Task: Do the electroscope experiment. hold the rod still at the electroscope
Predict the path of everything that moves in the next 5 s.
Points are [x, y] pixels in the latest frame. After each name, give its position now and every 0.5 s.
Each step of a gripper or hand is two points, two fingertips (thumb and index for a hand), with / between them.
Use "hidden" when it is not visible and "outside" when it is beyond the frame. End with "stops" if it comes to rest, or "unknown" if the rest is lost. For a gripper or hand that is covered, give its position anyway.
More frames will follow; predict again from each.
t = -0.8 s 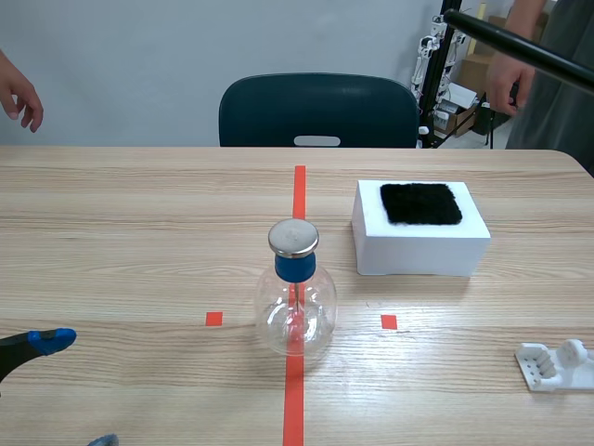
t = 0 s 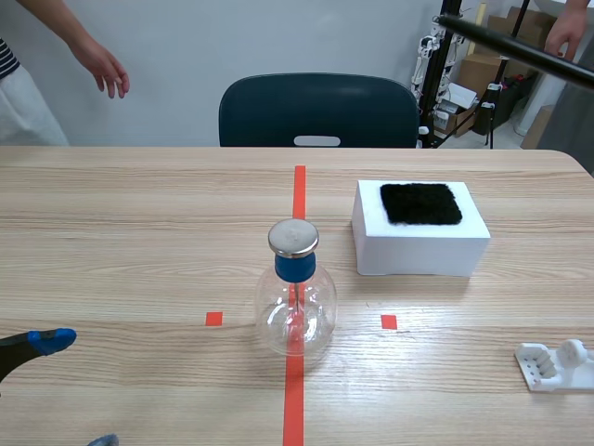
black rod with red band: [575, 74] [500, 104] [437, 138] [425, 156] [414, 175] stops
right gripper: outside outside [523, 113]/[517, 139] [504, 122]/[503, 146] [486, 130]/[488, 153] [486, 130]/[488, 153] [486, 130]/[488, 153] [486, 130]/[488, 153] [486, 130]/[488, 153] [486, 130]/[488, 153] [494, 136]/[494, 161]
hand of person in striped shirt on the left: outside outside outside outside [143, 109]/[135, 115] [263, 221]/[286, 248] [196, 123]/[221, 134] [71, 97]/[71, 105] outside outside outside
hand of person in striped shirt on the right: [102, 90]/[112, 97] [186, 79]/[195, 84] [242, 73]/[250, 77] [256, 73]/[264, 77] [269, 73]/[278, 76] [250, 37]/[253, 47] [270, 56]/[273, 66] [276, 74]/[283, 79] [176, 92]/[188, 104] [104, 111]/[116, 125] [40, 127]/[50, 139]
hand of person in grey trousers: [568, 59]/[555, 63] [533, 56]/[527, 63] [512, 53]/[508, 63] [536, 51]/[531, 60] [560, 48]/[553, 57] [571, 39]/[565, 46] [575, 46]/[570, 55] [512, 60]/[507, 68] [500, 70]/[494, 78] [477, 73]/[474, 83] [444, 69]/[443, 79]

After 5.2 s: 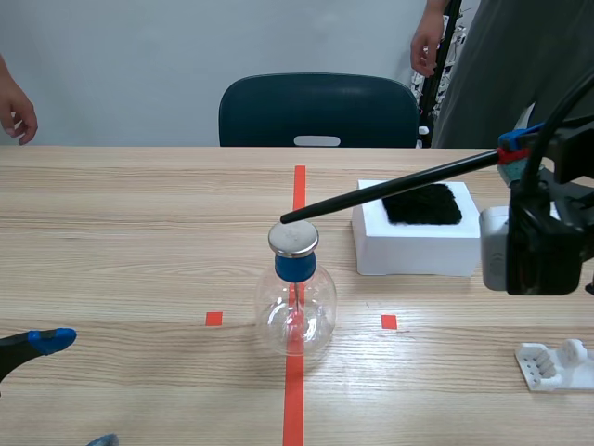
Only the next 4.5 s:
black rod with red band: [417, 180] [423, 193] [436, 241] [432, 243] [415, 259] stops
right gripper: [500, 140]/[499, 165] [519, 172]/[512, 199] [558, 249]/[545, 278] [560, 269]/[541, 300] [543, 283]/[524, 315] stops
hand of person in grey trousers: [430, 66]/[430, 75] [373, 54]/[371, 64] [532, 73]/[523, 82] [592, 74]/[585, 76] [541, 78]/[534, 86] [534, 93]/[527, 102] [540, 113]/[533, 121] [559, 114]/[552, 124] [519, 86]/[515, 94] [510, 70]/[507, 77]

